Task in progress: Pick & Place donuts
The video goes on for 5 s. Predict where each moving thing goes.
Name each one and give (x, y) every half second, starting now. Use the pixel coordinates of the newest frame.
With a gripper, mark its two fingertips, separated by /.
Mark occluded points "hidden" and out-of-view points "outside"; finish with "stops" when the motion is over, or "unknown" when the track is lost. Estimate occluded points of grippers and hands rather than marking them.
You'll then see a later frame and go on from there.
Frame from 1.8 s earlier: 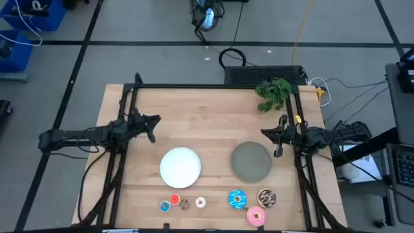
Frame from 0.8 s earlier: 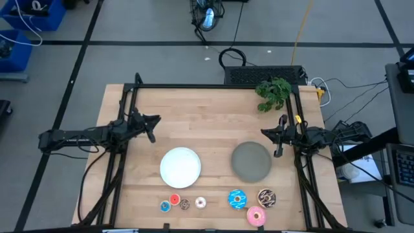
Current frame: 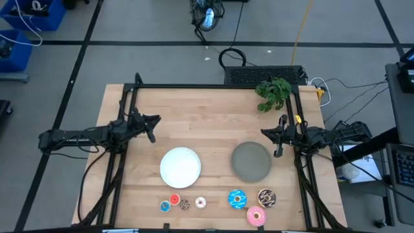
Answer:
robot's left gripper: (161, 116)/(162, 117) (161, 116)/(162, 117) (161, 116)/(162, 117) (161, 116)/(162, 117) (161, 116)/(162, 117) (164, 122)/(164, 124) (167, 142)/(168, 144) (163, 174)/(164, 178) (158, 186)/(161, 198) (162, 195)/(165, 209) (167, 201)/(169, 216)

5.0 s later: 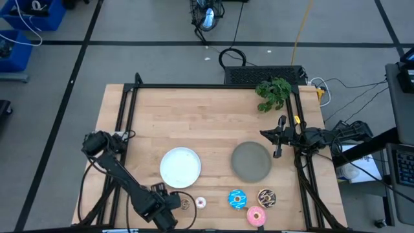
small blue donut: hidden hidden hidden (165, 206) (165, 206) hidden hidden hidden (161, 180) hidden hidden
robot's left gripper: (167, 201)/(169, 216) (163, 198)/(168, 214) (162, 197)/(167, 213) (162, 196)/(166, 212) (163, 197)/(166, 210) (163, 200)/(165, 209) (161, 197)/(163, 206) (162, 180)/(164, 188) (163, 179)/(165, 187) (170, 160)/(172, 167) (179, 144)/(181, 150)

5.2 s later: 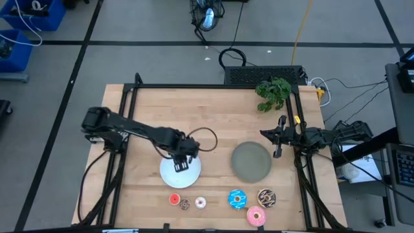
robot's left gripper: (181, 149)/(183, 157) (185, 154)/(186, 161) (184, 156)/(185, 163) (182, 155)/(182, 164) (182, 151)/(183, 167) (182, 153)/(183, 167) (179, 176)/(179, 177) (181, 185)/(181, 185) (184, 193)/(184, 193) (190, 193)/(187, 201) (196, 191)/(192, 202)

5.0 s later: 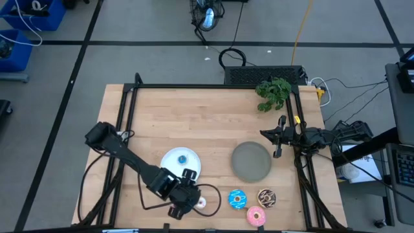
robot's left gripper: (196, 191)/(192, 202) (186, 192)/(182, 203) (181, 194)/(178, 205) (180, 193)/(177, 207) (182, 193)/(177, 208) (178, 193)/(173, 207) (178, 192)/(173, 207) (178, 193)/(173, 208) (176, 195)/(172, 210) (177, 198)/(173, 213) (177, 201)/(175, 210)

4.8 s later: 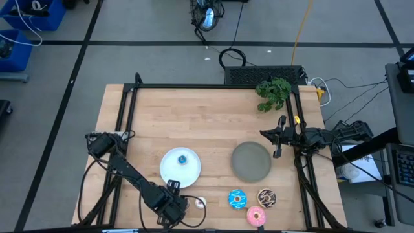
robot's left gripper: (177, 198)/(174, 211) (176, 206)/(175, 212) (179, 187)/(178, 194) (183, 175)/(181, 183) (192, 167)/(190, 174) (193, 166)/(192, 172) (193, 164)/(191, 174) (197, 159)/(193, 174) (197, 172)/(196, 181) (185, 195)/(185, 196) (191, 205)/(190, 209)

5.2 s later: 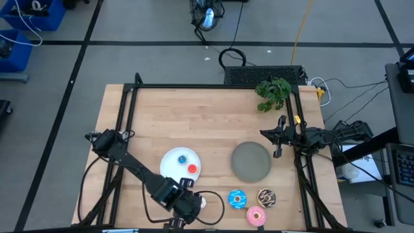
robot's left gripper: (192, 203)/(190, 211) (191, 200)/(188, 214) (191, 200)/(189, 213) (190, 201)/(187, 215) (187, 197)/(185, 213) (188, 198)/(185, 213) (188, 200)/(186, 209) (186, 203)/(186, 210) (170, 174)/(171, 183) (164, 163)/(165, 171) (175, 163)/(175, 170)

